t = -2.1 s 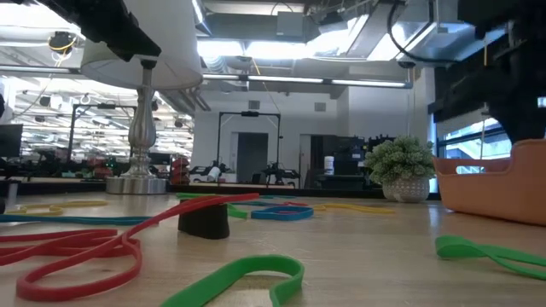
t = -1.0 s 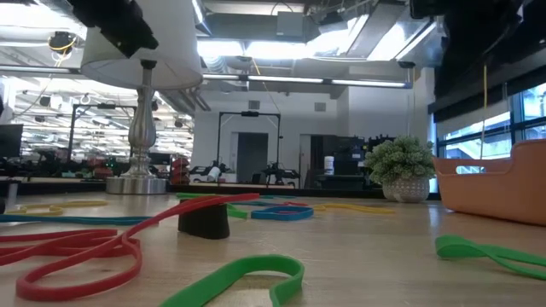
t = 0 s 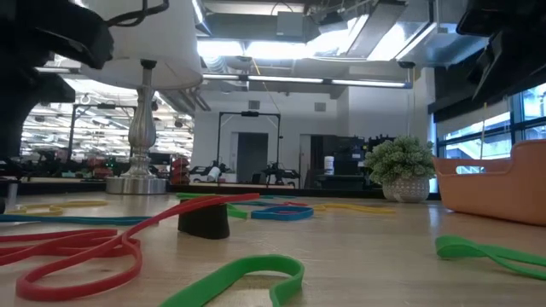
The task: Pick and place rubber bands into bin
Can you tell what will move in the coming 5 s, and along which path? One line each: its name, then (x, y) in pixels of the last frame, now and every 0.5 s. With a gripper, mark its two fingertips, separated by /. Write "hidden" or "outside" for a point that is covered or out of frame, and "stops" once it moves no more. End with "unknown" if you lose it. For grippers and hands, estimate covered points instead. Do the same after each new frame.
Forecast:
robot's left gripper: outside outside outside (108, 78)/(108, 77) outside outside outside outside (345, 1)/outside (345, 4)/outside (345, 5)/outside
robot's right gripper: (481, 100)/(480, 100) (481, 98)/(479, 100) (481, 99)/(480, 100) (440, 51)/(438, 53) outside outside outside outside outside (507, 128)/(507, 128) (525, 186)/(525, 186)

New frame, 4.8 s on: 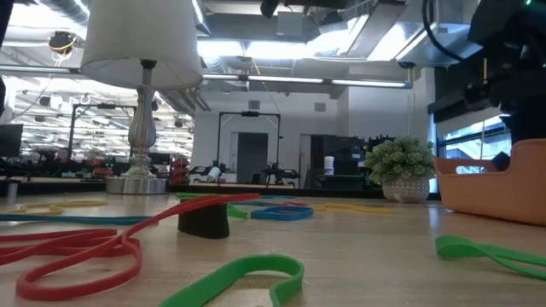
teal rubber band: (254, 203) (254, 203) (254, 203) (254, 203) (254, 203) (250, 201) (265, 153) (330, 84) (407, 87) (415, 87) (444, 82)
robot's left gripper: (345, 4)/outside (345, 5)/outside (332, 29)/(342, 20) (258, 106)/(266, 103) (223, 176)/(224, 177) (212, 207)/(211, 207) (237, 142)/(237, 142) (345, 37)/(345, 37) (396, 10)/(396, 10) outside (382, 25)/(397, 7)
robot's right gripper: (522, 175)/(522, 175) (523, 186)/(526, 187) (508, 155)/(515, 159) (493, 131)/(502, 139) (480, 128)/(499, 138) (463, 118)/(483, 132) (447, 103)/(454, 119) (390, 20)/(381, 41) (398, 20)/(383, 41) (391, 46)/(391, 46) (432, 71)/(432, 71)

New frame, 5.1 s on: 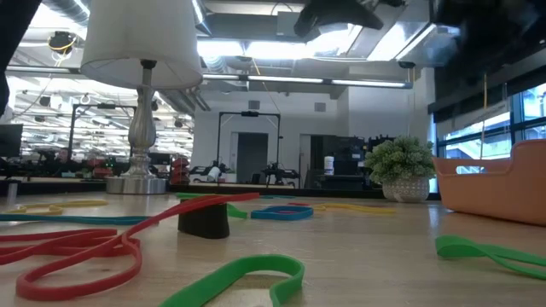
teal rubber band: (452, 81) (502, 136) (509, 149) hidden hidden hidden hidden hidden hidden hidden hidden
red rubber band: (292, 207) (292, 207) (292, 207) (292, 207) (292, 207) (292, 207) (292, 207) (292, 207) (292, 207) (288, 197) (273, 157)
bright blue rubber band: (282, 213) (282, 213) (282, 213) (282, 213) (282, 213) (282, 213) (282, 213) (282, 213) (282, 213) (280, 213) (270, 212)
robot's left gripper: (381, 26)/(397, 7) (377, 31)/(394, 13) (371, 38)/(387, 21) (365, 44)/(381, 27) (348, 45)/(361, 31) (291, 37)/(291, 37) (185, 49)/(185, 49) (146, 42)/(146, 42) (135, 54)/(135, 53) stops
robot's right gripper: (446, 80)/(445, 80) (512, 158)/(512, 158) (526, 177)/(523, 179) (530, 140)/(520, 146) (520, 143)/(515, 147) (508, 132)/(508, 140) (362, 32)/(362, 43) (293, 127)/(304, 133) (271, 192)/(284, 194) (284, 210)/(286, 210) (281, 64)/(281, 64)

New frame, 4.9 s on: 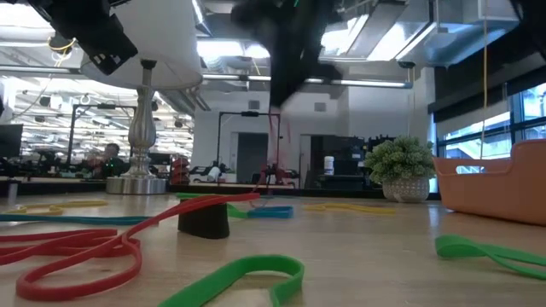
red rubber band: (273, 157) hidden (456, 96) hidden hidden hidden hidden hidden hidden hidden hidden
yellow rubber band: (350, 208) (350, 208) (350, 208) (350, 208) (350, 208) (350, 208) (350, 208) (350, 208) (350, 208) (357, 174) (374, 90)
robot's left gripper: (134, 53)/(134, 53) (140, 45)/(140, 44) (143, 42)/(143, 41) (147, 46)/(147, 45) (148, 47)/(148, 46) (150, 48)/(150, 48) stops
robot's right gripper: (273, 101)/(273, 101) (382, 11)/(382, 11) (498, 70)/(498, 70) (515, 173)/(516, 174) (522, 169)/(532, 170) (449, 73)/(461, 81) (333, 100)/(343, 105) (335, 175)/(343, 175) (342, 212)/(349, 210) (346, 193)/(346, 193) (383, 71)/(384, 71)

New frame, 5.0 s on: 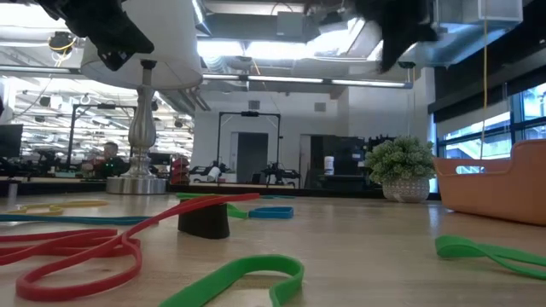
yellow rubber band: (374, 90) (478, 104) hidden hidden hidden hidden hidden hidden hidden hidden hidden
robot's left gripper: (152, 50)/(152, 50) (152, 50)/(152, 50) (152, 50)/(152, 50) (154, 52)/(153, 50) (162, 35)/(162, 34) (180, 52)/(180, 52) (136, 71)/(136, 71) outside/(9, 119) outside outside (65, 63)/(65, 63)
robot's right gripper: (383, 71)/(384, 71) (505, 68)/(505, 68) outside outside (541, 120)/outside (460, 96)/(462, 110) (416, 99)/(416, 100) (417, 99)/(417, 102) (417, 99)/(417, 102) (415, 98)/(415, 101) (404, 89)/(405, 92)

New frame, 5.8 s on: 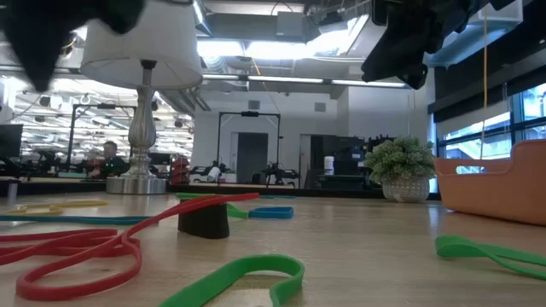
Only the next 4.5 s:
teal-blue rubber band: (73, 220) (73, 220) (73, 220) (56, 187) (120, 182) (143, 209) stops
yellow rubber band: hidden hidden hidden hidden (147, 50) (193, 72) (200, 72) (268, 75) (376, 81) (462, 86)
robot's left gripper: (37, 95)/(42, 92) outside outside (12, 35)/(12, 35) (134, 34)/(134, 33) (202, 42)/(202, 42) (204, 40)/(204, 40) (214, 36)/(212, 32) (220, 36)/(221, 26) (225, 37)/(228, 29)
robot's right gripper: (362, 67)/(363, 76) (362, 66)/(362, 75) (361, 65)/(362, 74) (356, 57)/(356, 67) (294, 25)/(295, 37) outside/(220, 18) (200, 24)/(205, 30) (213, 47)/(213, 47) (331, 56)/(331, 56) (463, 79)/(463, 79)

